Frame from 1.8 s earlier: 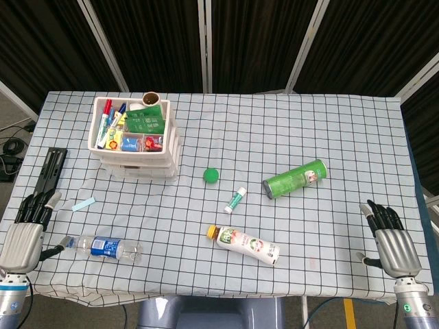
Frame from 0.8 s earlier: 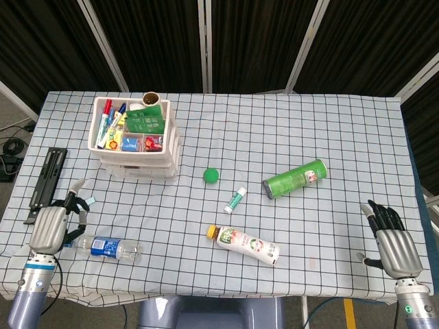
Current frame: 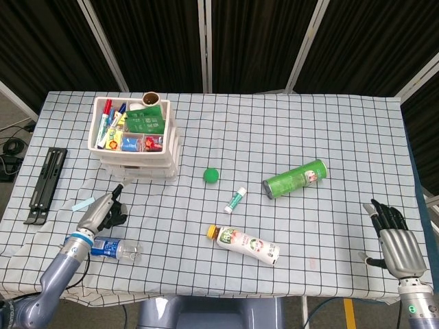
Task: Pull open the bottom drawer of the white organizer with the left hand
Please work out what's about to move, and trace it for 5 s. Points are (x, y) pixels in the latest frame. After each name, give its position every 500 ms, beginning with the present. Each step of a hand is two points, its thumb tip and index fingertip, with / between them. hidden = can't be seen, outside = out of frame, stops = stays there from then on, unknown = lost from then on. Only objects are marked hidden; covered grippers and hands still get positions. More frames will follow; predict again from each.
left robot hand: (124, 206)/(130, 180) (131, 201)/(135, 178) (137, 198)/(138, 176) (140, 196)/(140, 174) (142, 193)/(144, 171) (146, 193)/(148, 171) (147, 197)/(149, 175) (144, 200)/(153, 184) (131, 198)/(140, 176) (118, 194)/(125, 170) (108, 188)/(112, 168)

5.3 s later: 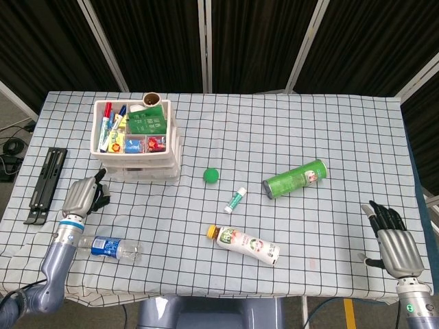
clear plastic organizer drawer: (143, 161) (143, 161) (143, 167) (144, 174) (144, 179) (143, 184) (142, 188) stops
small dark brown oval piece: hidden hidden (149, 172) (151, 180) (152, 186) (151, 190) (150, 195) stops
left robot hand: (106, 186)/(108, 167) (108, 184)/(111, 165) (107, 186)/(117, 180) (106, 187)/(117, 186) (108, 193)/(119, 195) (107, 197)/(118, 199) (106, 203)/(118, 205) (108, 207)/(119, 209) (106, 207)/(119, 199) (106, 205)/(122, 188) (110, 205)/(128, 182)

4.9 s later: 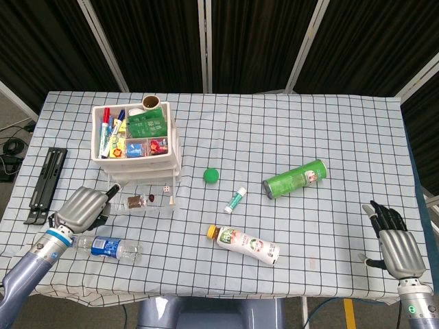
left robot hand: (108, 205)/(126, 182) (117, 206)/(135, 182) (135, 203)/(150, 183) (145, 202)/(163, 182) (145, 202)/(164, 183) (146, 204)/(160, 184) (147, 204)/(162, 186) (149, 204)/(162, 190) (149, 204)/(161, 191) stops
right robot hand: (359, 255)/(363, 206) (361, 254)/(365, 204) (365, 252)/(370, 202) (368, 249)/(375, 200) (366, 249)/(374, 200) (370, 247)/(377, 199) (372, 246)/(381, 198) (374, 245)/(384, 196) stops

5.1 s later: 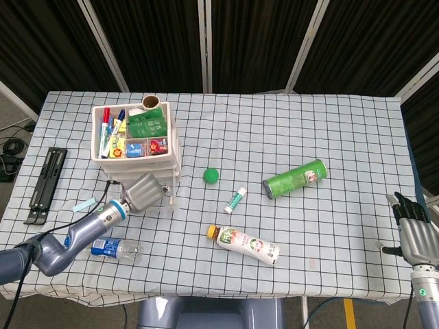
small dark brown oval piece: hidden hidden hidden hidden hidden hidden (115, 197) (78, 201) (75, 197) hidden hidden
left robot hand: (150, 203)/(158, 193) (150, 202)/(157, 194) (150, 202)/(156, 195) (150, 202)/(155, 194) (151, 200)/(156, 193) (141, 199)/(147, 192) (113, 200)/(118, 193) (77, 204)/(79, 197) (78, 200)/(79, 189) (78, 207)/(76, 181) (70, 217)/(64, 180)
right robot hand: (377, 243)/(387, 195) (376, 243)/(386, 195) (376, 243)/(386, 195) (375, 243)/(386, 195) (374, 244)/(384, 195) (372, 246)/(381, 197) (368, 250)/(377, 200) (366, 252)/(372, 202) (365, 252)/(371, 202) (363, 252)/(369, 202) (361, 252)/(365, 203)

